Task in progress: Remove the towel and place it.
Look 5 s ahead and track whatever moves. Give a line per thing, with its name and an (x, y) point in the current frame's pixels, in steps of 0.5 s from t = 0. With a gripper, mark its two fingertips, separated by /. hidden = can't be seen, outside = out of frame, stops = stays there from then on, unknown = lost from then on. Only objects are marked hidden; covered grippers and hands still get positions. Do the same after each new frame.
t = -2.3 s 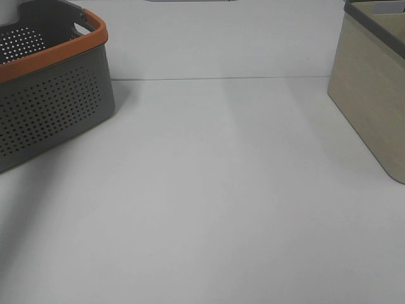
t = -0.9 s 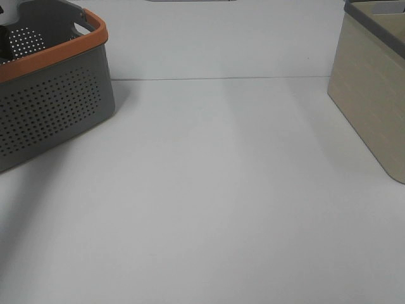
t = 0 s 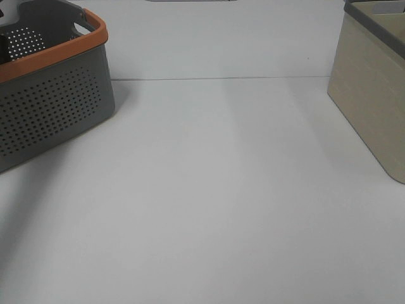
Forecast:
dark grey towel: hidden (3, 51) (6, 43) (11, 38) (19, 32) (32, 22) (47, 14) (91, 19) (168, 32) (180, 70) (194, 98)

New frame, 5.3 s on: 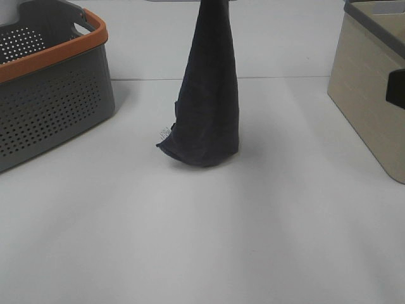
dark grey towel: (208, 98) (210, 100) (202, 111) (200, 92) (213, 85) (210, 85) (208, 84) (210, 82) (211, 79) (208, 77) (202, 76)
right gripper: (390, 76)/(387, 96) (325, 86)/(326, 112) (243, 129)/(247, 169) (177, 125)/(164, 170) (131, 108)/(105, 137) (126, 109)/(101, 133) (139, 103)/(114, 120) (152, 95)/(128, 105) (164, 88)/(142, 91) (176, 94)/(154, 100) (166, 101)/(149, 109)

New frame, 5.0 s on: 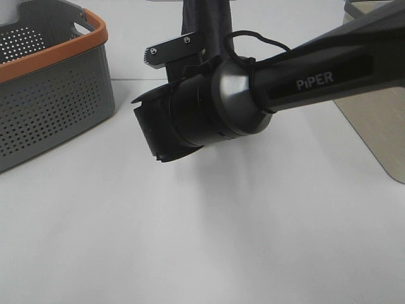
dark grey towel: (202, 76) (178, 75) (152, 77) (157, 74) (157, 65) (178, 64) (214, 68) (252, 67) (236, 65) (223, 56) (216, 74)
right gripper: (166, 101)/(149, 109) (133, 110)/(123, 119) (127, 117)/(119, 123) (121, 122)/(118, 129) (123, 92)/(123, 100) (181, 69)/(184, 77) (273, 65)/(280, 71) outside outside outside outside

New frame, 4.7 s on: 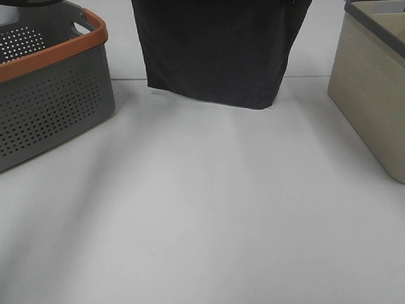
dark grey towel: (217, 49) (215, 96) (213, 123) (212, 130) (213, 139) (215, 151) (216, 158) stops
left gripper: outside (139, 90)/(139, 97) (136, 111)/(136, 118) (134, 134)/(133, 141) (134, 133)/(133, 140) (135, 121)/(135, 129) (147, 73)/(148, 82) outside outside outside outside
right gripper: outside (289, 147)/(298, 151) (287, 172)/(297, 177) (289, 196)/(299, 201) (294, 192)/(309, 199) (302, 177)/(323, 188) (300, 141)/(328, 151) (297, 112)/(327, 117) (298, 79)/(326, 79) (300, 18)/(322, 14) outside

